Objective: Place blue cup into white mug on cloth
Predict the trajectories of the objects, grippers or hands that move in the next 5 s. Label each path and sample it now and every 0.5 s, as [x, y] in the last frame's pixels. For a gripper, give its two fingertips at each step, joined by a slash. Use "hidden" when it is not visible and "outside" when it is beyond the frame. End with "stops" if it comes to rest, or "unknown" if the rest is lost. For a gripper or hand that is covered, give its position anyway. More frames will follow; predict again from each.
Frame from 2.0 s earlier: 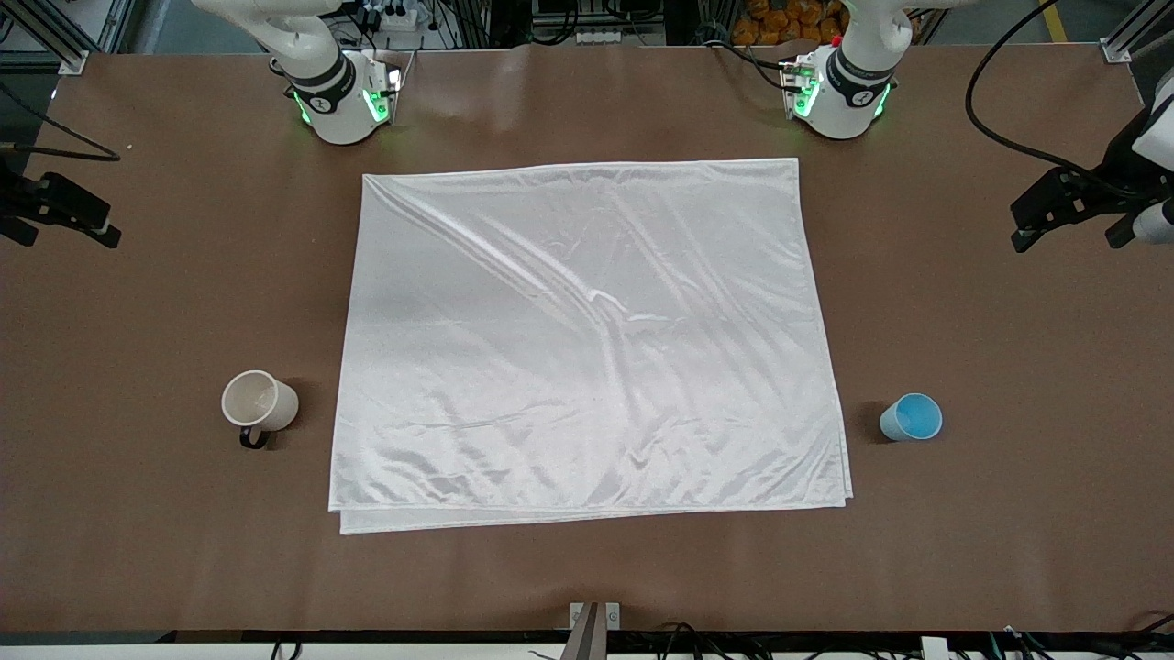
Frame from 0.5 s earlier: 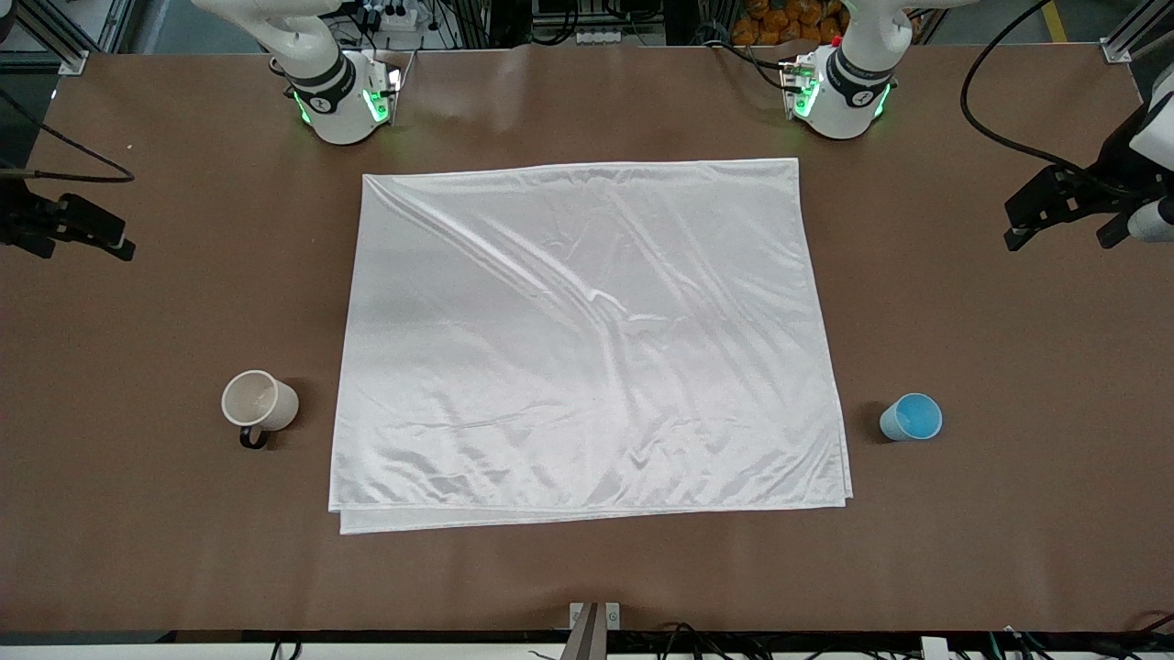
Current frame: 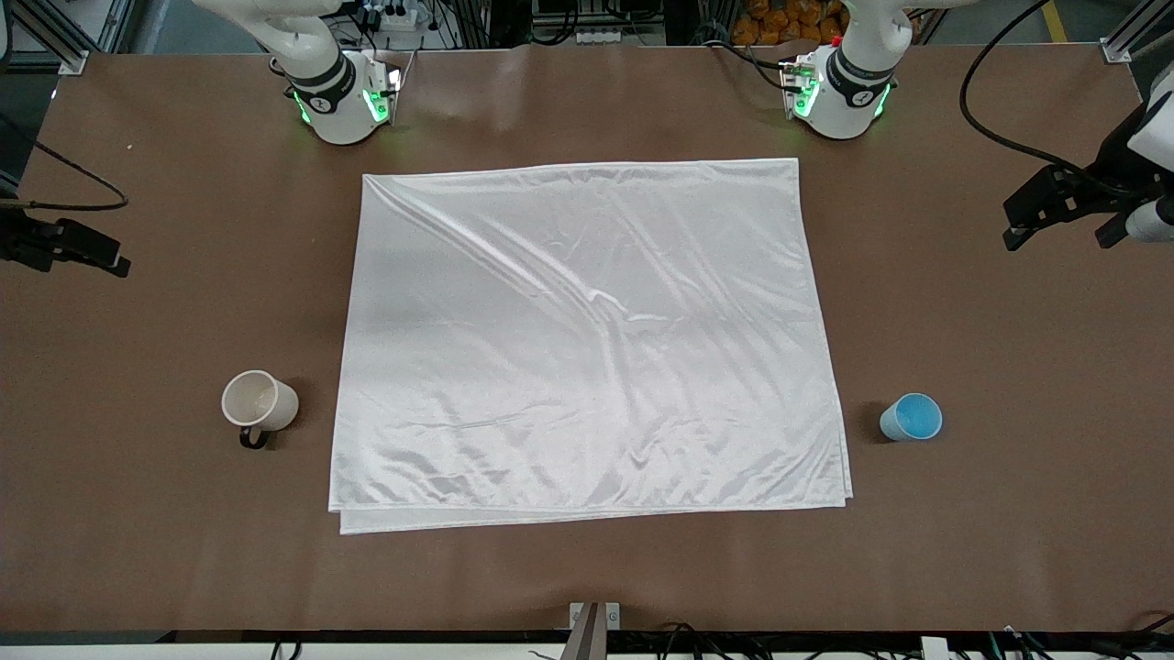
white mug with black handle: [261, 403] [261, 403] [261, 403] [261, 403] [261, 403] [261, 403] [261, 403] [261, 403] [262, 403] [269, 398] [288, 383]
robot's left gripper: [1010, 246]/[1094, 243] [1007, 247]/[1091, 244] [986, 295]/[1063, 291] [962, 355]/[1034, 352] [947, 391]/[1014, 387] [945, 412]/[1005, 406] [928, 416]/[985, 410] [924, 423]/[977, 416] [916, 420]/[968, 413] [908, 418]/[959, 412] [907, 420]/[954, 414]
robot's right gripper: [54, 264]/[125, 269] [81, 309]/[147, 314] [118, 350]/[180, 355] [168, 387]/[220, 394] [192, 408]/[241, 416] [207, 420]/[254, 428] [216, 430]/[261, 438] [239, 434]/[259, 437] [248, 435]/[257, 436] [259, 431]/[269, 431] [274, 420]/[285, 419]

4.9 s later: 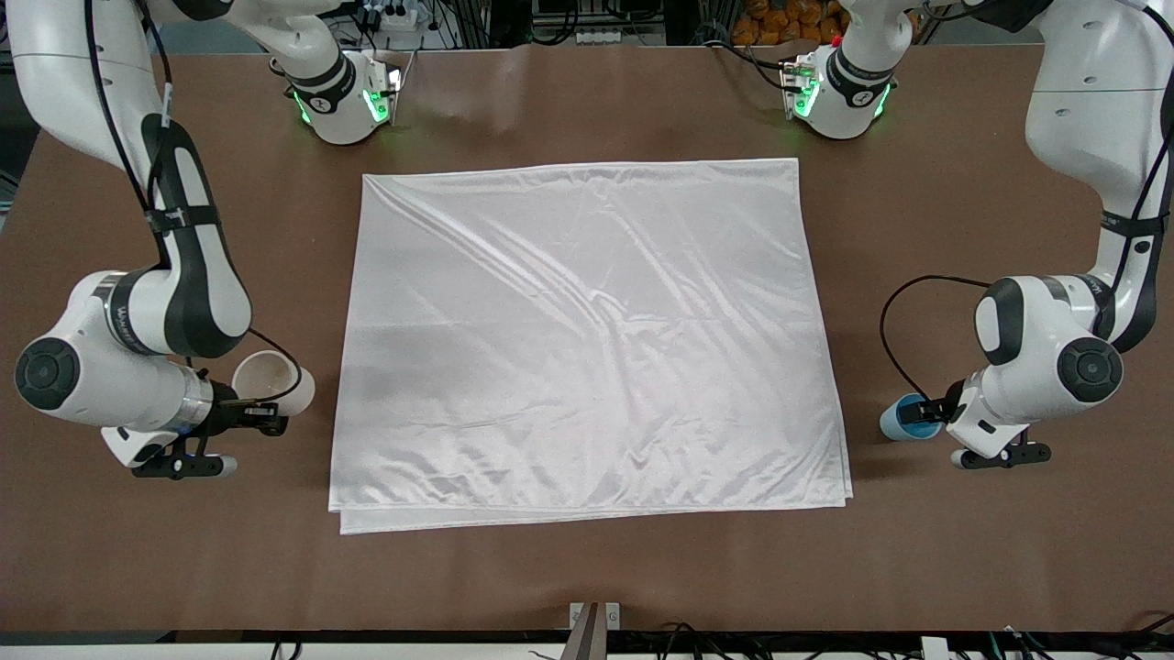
white mug with black handle: [273, 385] [344, 375] [416, 362] [478, 346] [528, 333] [578, 319] [591, 330] stops
blue cup: [910, 418] [910, 419] [911, 421] [914, 424] [921, 429] [928, 434] [939, 429] [937, 409] [895, 361] [793, 315] [690, 281]
robot's left gripper: [907, 419]/[956, 413] [915, 420]/[934, 418] [924, 422]/[926, 422] [927, 426]/[929, 426] [937, 433]/[940, 432] [944, 439]/[947, 439] [955, 433]/[958, 433] [954, 414]/[958, 414] [916, 370]/[919, 370] [811, 320]/[814, 320] [715, 279]/[718, 279]
robot's right gripper: [264, 422]/[275, 422] [330, 416]/[341, 415] [408, 401]/[419, 401] [476, 391]/[487, 391] [519, 383]/[529, 384] [565, 349]/[576, 351] [581, 361]/[591, 363] [579, 361]/[593, 363] [573, 360]/[601, 366] [559, 367]/[596, 377] [478, 414]/[528, 429]

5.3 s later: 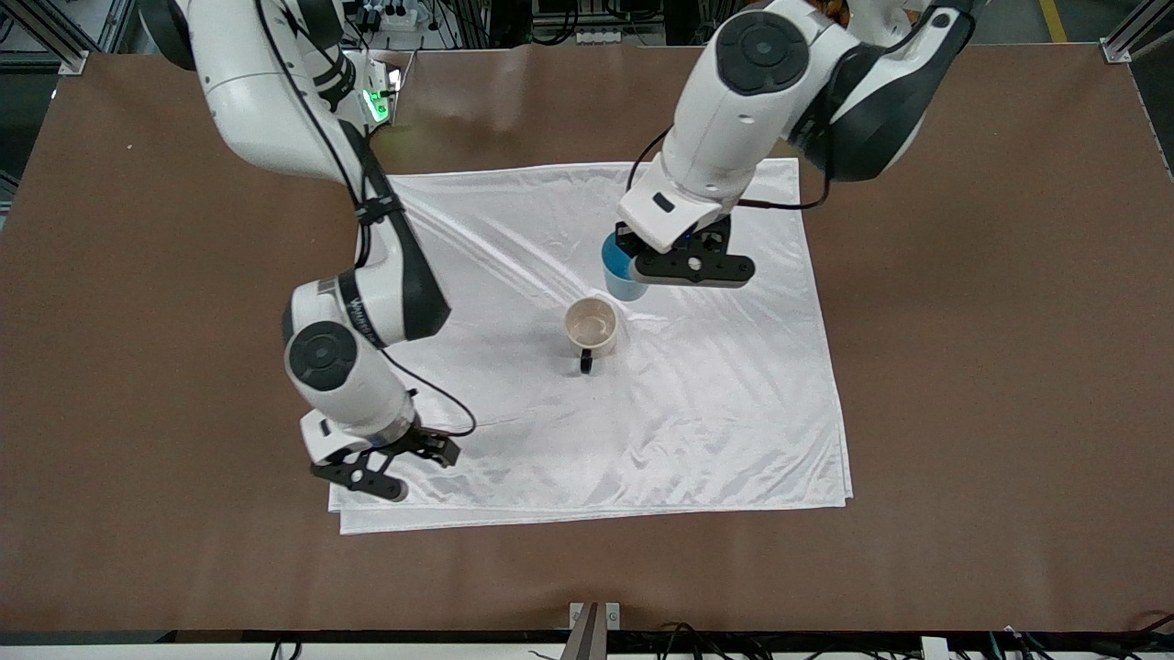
blue cup: [627, 266] [586, 295] [587, 316] [590, 324] [591, 327] [591, 328] [594, 329] [598, 330] hidden [596, 330] [596, 330]
robot's left gripper: [650, 270]/[654, 271] [600, 303]/[603, 303] [602, 313]/[605, 313] [609, 316]/[612, 316] [608, 318]/[610, 318] [599, 324]/[601, 324] [598, 329]/[611, 329] [579, 337]/[628, 337] [605, 353]/[665, 350] [705, 355]/[774, 346] [846, 347]/[919, 335]
robot's right gripper: [391, 446]/[443, 461] [254, 480]/[309, 486] [208, 433]/[267, 439] [128, 347]/[196, 352] [111, 281]/[184, 284] [73, 219]/[153, 222] [84, 199]/[165, 198] [13, 211]/[93, 218] stops

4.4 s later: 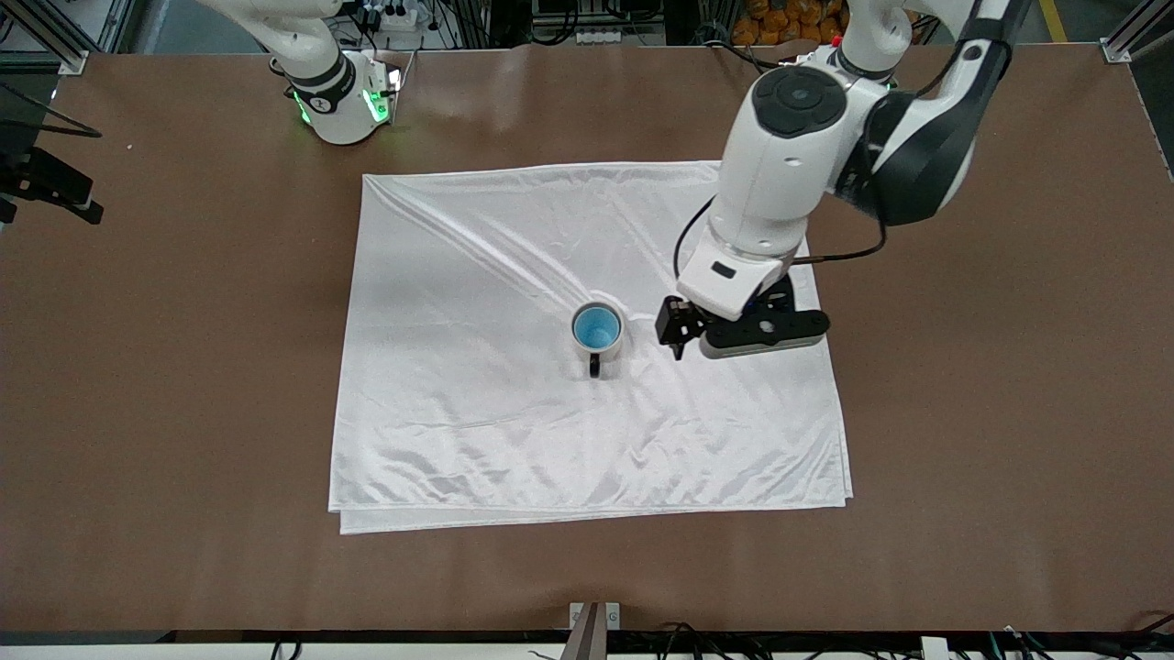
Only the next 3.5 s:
robot's left gripper: [678, 354]/[745, 345] [823, 352]/[896, 343] [919, 324]/[993, 313] [970, 291]/[1046, 280] [1010, 271]/[1089, 258] [1025, 269]/[1106, 256] [1014, 268]/[1094, 257] [1008, 270]/[1088, 261]

